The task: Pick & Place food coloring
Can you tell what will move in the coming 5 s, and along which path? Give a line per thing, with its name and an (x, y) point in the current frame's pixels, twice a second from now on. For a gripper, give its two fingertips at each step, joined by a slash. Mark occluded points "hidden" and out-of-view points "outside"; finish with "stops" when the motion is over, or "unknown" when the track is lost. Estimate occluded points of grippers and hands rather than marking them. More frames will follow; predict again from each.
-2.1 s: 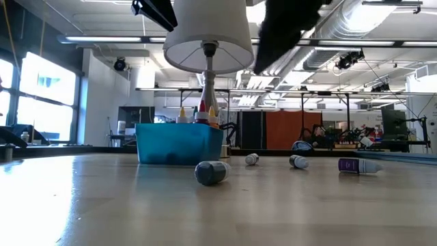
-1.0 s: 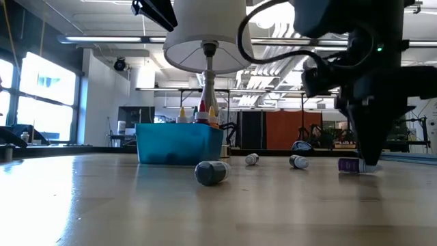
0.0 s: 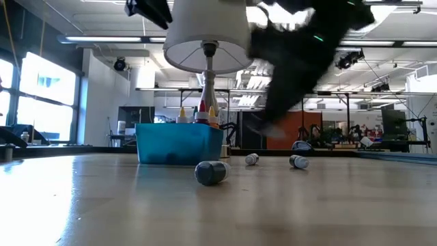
purple food coloring bottle: (265, 128) (188, 114) hidden hidden hidden hidden hidden hidden hidden hidden hidden
gray-labeled food coloring bottle: (213, 172) (213, 172) (213, 172) (213, 172) (213, 172) (213, 172) (213, 172) (208, 172) (196, 142) (179, 91) (169, 122)
robot's left gripper: (171, 29)/(175, 23) (142, 38)/(146, 35) (143, 40)/(147, 36) (176, 50)/(177, 36) (197, 87)/(202, 71) (192, 140)/(207, 127) (207, 164)/(226, 157) (210, 181)/(226, 178) (216, 169)/(221, 168) (179, 84)/(182, 84) (173, 124)/(178, 127)
robot's right gripper: (262, 134)/(262, 135) (177, 108)/(180, 108) (175, 108)/(180, 108) (253, 34)/(254, 43) (303, 59)/(303, 64) (301, 54)/(301, 59) (297, 48)/(297, 54) stops

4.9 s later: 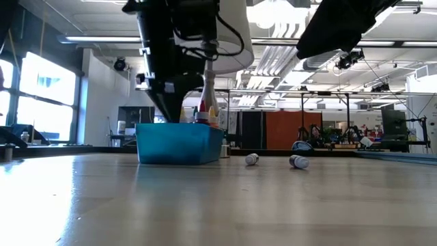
dark white-capped food coloring bottle: (299, 162) (299, 162) (299, 162) (299, 162) (300, 162) (301, 162) (302, 162) (304, 162) (311, 162) (315, 162) (315, 161)
robot's left gripper: (173, 119)/(178, 122) (166, 80)/(172, 81) (159, 46)/(163, 47) (156, 45)/(160, 47) stops
robot's right gripper: (297, 47)/(297, 54) (287, 89)/(293, 94) (266, 114)/(275, 119) (272, 155)/(285, 154) (281, 151)/(294, 149) (302, 155)/(298, 148) (300, 135)/(288, 132) (301, 157)/(286, 153) (306, 173)/(292, 169) (283, 126)/(279, 126) (315, 136)/(304, 134)

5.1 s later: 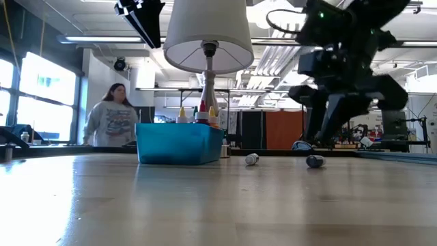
dark white-capped food coloring bottle: (315, 161) (276, 129) (236, 97) (197, 65) hidden hidden hidden hidden hidden hidden hidden
robot's left gripper: (155, 48)/(160, 48) (157, 47)/(162, 47) (158, 46)/(162, 47) (153, 11)/(157, 12) (149, 14)/(152, 14) (140, 16)/(142, 15) (172, 46)/(179, 37) (255, 124)/(269, 122) (260, 130)/(273, 130) (247, 145)/(260, 147) (244, 152)/(257, 154)
robot's right gripper: (318, 142)/(305, 140) (324, 168)/(311, 162) (311, 157)/(307, 156) (200, 67)/(202, 68) (165, 110)/(171, 108) (230, 81)/(233, 78) (289, 86)/(293, 84) (305, 64)/(308, 67) (307, 60)/(309, 64) (306, 57)/(308, 61) (306, 57)/(308, 61)

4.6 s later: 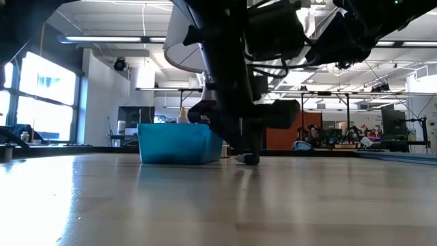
dark white-capped food coloring bottle: (248, 159) (246, 159) (245, 159) (244, 159) (244, 159) (244, 159) (244, 159) (234, 159) (227, 159) (228, 159) (223, 159)
robot's left gripper: (243, 150)/(256, 152) (244, 152)/(257, 153) (245, 154)/(257, 155) (259, 137)/(268, 140) (265, 133)/(263, 138) (252, 148)/(250, 151) (252, 150)/(249, 153) (247, 163)/(245, 167) (249, 131)/(248, 133) (237, 144)/(243, 148) (225, 147)/(230, 153)

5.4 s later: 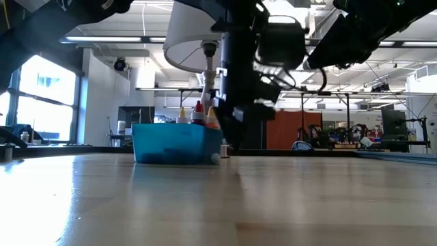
dark white-capped food coloring bottle: (215, 159) (215, 159) (215, 159) (215, 159) (214, 159) (216, 159) (222, 157) (227, 151) hidden hidden hidden
robot's left gripper: (227, 145)/(232, 151) (213, 72)/(217, 75) (194, 13)/(199, 14) (193, 9)/(197, 10) (193, 9)/(196, 10) (193, 9)/(196, 11) (193, 9)/(196, 11) (193, 10)/(197, 11) (193, 8)/(196, 10) (192, 7)/(195, 9) (148, 5)/(151, 4)
robot's right gripper: (308, 60)/(309, 64) (300, 60)/(302, 65) (227, 113)/(234, 115) (198, 132)/(209, 130) (209, 146)/(219, 144) (207, 155)/(216, 154) (210, 172)/(219, 168) (208, 157)/(211, 157) (173, 102)/(177, 103) (170, 108)/(177, 108) (251, 53)/(254, 50)

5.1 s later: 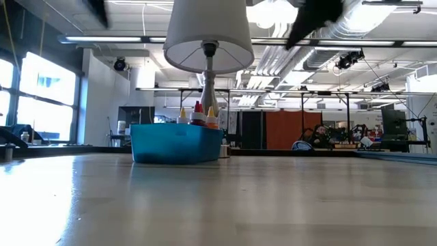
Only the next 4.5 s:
robot's left gripper: (119, 21)/(122, 21) (114, 46)/(109, 41) (113, 75)/(108, 72) (113, 69)/(106, 65) stops
robot's right gripper: (279, 50)/(281, 47) (332, 32)/(324, 37) (350, 48)/(342, 52) (349, 55)/(342, 58) stops

